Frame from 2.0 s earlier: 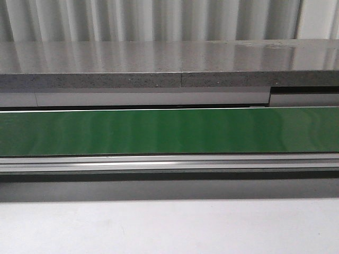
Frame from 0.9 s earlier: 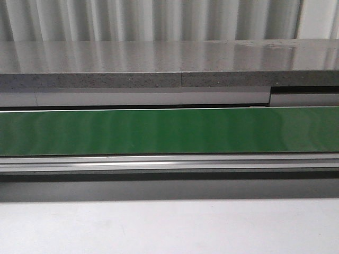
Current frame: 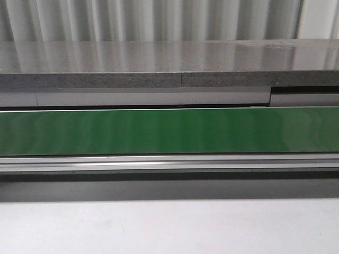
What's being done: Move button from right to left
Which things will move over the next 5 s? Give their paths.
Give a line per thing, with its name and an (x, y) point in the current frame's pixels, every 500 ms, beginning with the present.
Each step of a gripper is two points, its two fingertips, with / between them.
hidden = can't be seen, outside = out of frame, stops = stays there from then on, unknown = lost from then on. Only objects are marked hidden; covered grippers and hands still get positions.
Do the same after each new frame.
yellow-capped push button: hidden hidden hidden hidden hidden hidden hidden hidden hidden (333, 110) (323, 115)

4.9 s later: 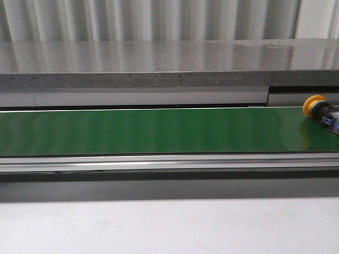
yellow-capped push button: (326, 115) (310, 116) (293, 117) (274, 117) (255, 117) (237, 118) (218, 118) (199, 119) (180, 119) (168, 119) (163, 104)
robot's left gripper: outside outside outside outside outside outside outside (95, 92)/(126, 88) (158, 114)/(190, 107) (160, 144)/(190, 138) (159, 134)/(181, 130)

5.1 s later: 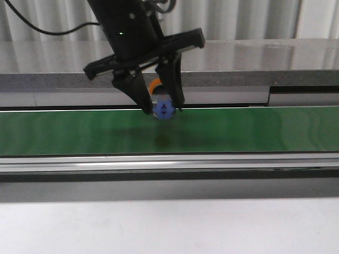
yellow-capped push button: (162, 100) (43, 63) hidden hidden hidden hidden hidden hidden hidden hidden hidden
robot's left gripper: (155, 119)/(176, 115) (24, 73)/(46, 71) outside outside outside outside outside outside outside outside outside

